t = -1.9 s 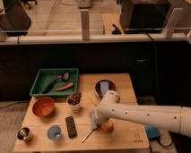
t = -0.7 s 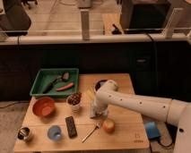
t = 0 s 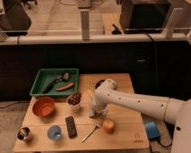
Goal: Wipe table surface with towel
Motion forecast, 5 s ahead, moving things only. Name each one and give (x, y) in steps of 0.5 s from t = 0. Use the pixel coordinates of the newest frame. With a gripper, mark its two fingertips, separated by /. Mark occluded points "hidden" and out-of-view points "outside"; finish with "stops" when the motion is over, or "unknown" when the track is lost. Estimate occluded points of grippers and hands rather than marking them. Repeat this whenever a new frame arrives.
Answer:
grey towel: (98, 110) (98, 110) (98, 110) (98, 110) (99, 110) (99, 110) (99, 110) (101, 111) (102, 112) (103, 113) (105, 113)
robot gripper: (96, 113)/(99, 114) (96, 113)/(99, 114) (96, 113)/(99, 114) (96, 113)/(100, 114) (96, 114)/(100, 114) (97, 114)/(100, 114) (97, 114)/(101, 115) (98, 115)/(102, 115) (100, 115)/(103, 116) (101, 116)/(105, 117) (103, 117)/(106, 118)

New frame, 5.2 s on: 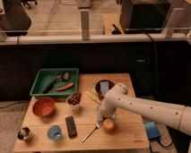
grey towel: (105, 114) (108, 115) (109, 116) stops
robot gripper: (103, 117)/(107, 118) (105, 118)/(109, 119) (107, 120)/(111, 121) stops

